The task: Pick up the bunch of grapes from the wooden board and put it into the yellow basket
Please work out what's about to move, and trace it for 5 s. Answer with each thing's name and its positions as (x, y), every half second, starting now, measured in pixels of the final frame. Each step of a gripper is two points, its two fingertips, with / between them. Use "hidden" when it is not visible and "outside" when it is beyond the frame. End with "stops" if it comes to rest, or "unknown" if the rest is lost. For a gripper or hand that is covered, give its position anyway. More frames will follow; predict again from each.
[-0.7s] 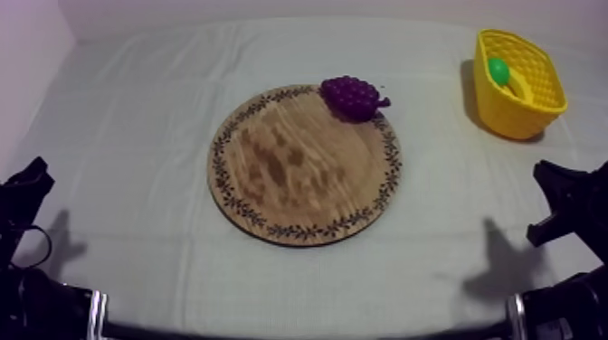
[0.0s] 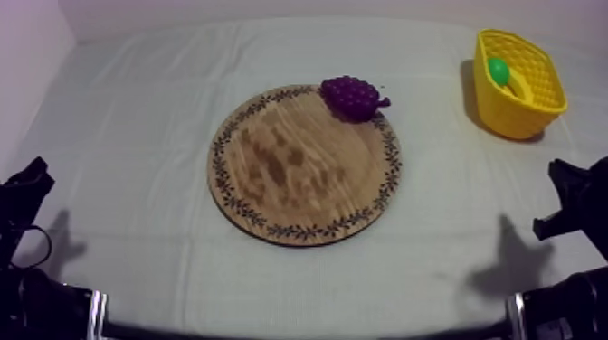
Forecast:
purple bunch of grapes: (352, 99) (352, 99) (352, 99) (352, 99) (352, 99) (352, 99) (352, 99) (353, 99) (402, 54) (499, 22) (533, 43)
robot's right gripper: (558, 171)/(559, 170) (570, 143)/(571, 143) (541, 32)/(541, 32) outside (387, 30)/(394, 26) (354, 75)/(391, 46) (342, 103)/(379, 76) (342, 116)/(368, 94) (375, 88)/(400, 69) (495, 9)/(524, 2) (538, 47)/(567, 45)

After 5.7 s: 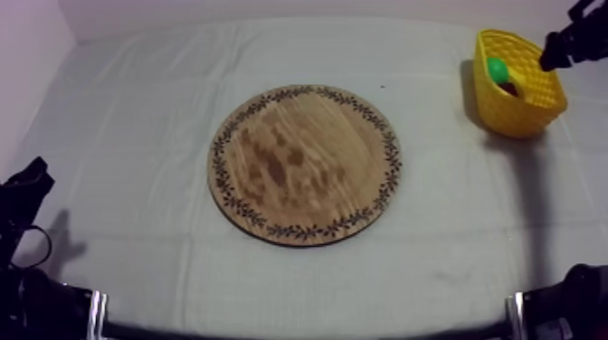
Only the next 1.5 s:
robot's right gripper: (541, 64)/(579, 59) (568, 72)/(573, 70) (555, 145)/(555, 144) (552, 174)/(553, 174)

